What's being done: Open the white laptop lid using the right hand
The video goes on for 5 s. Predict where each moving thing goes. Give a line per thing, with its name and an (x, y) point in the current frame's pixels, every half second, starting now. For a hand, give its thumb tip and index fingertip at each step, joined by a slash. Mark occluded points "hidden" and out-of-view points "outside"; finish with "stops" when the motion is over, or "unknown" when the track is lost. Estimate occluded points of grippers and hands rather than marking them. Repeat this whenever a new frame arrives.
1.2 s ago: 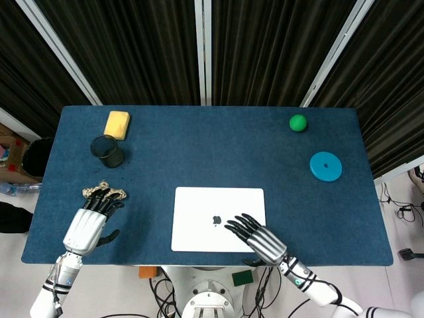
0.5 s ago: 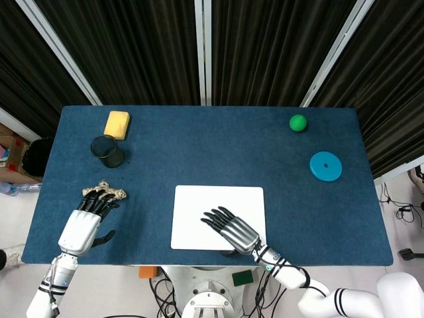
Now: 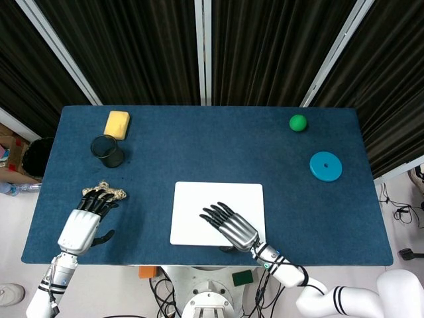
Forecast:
white laptop: (218, 214) (216, 206) (214, 200) (213, 199) (214, 198) (214, 197) (215, 196) (216, 194) (216, 193) (215, 185) (213, 173)
left robot hand: (113, 231)/(118, 205) (115, 238)/(121, 211) (131, 254)/(139, 226) (152, 260)/(164, 231) (161, 254)/(175, 228) (164, 249)/(180, 228) (165, 248)/(182, 228) (165, 248)/(183, 228) (164, 247)/(182, 227) (162, 248)/(180, 226) (160, 248)/(178, 226)
right robot hand: (219, 248)/(199, 215) (217, 237)/(196, 210) (213, 229)/(190, 204) (211, 227)/(189, 203) (211, 226)/(189, 202) (212, 224)/(190, 201) (214, 219)/(193, 195) (219, 207)/(200, 180) (226, 185)/(211, 155) (236, 158)/(227, 129) (248, 132)/(247, 105)

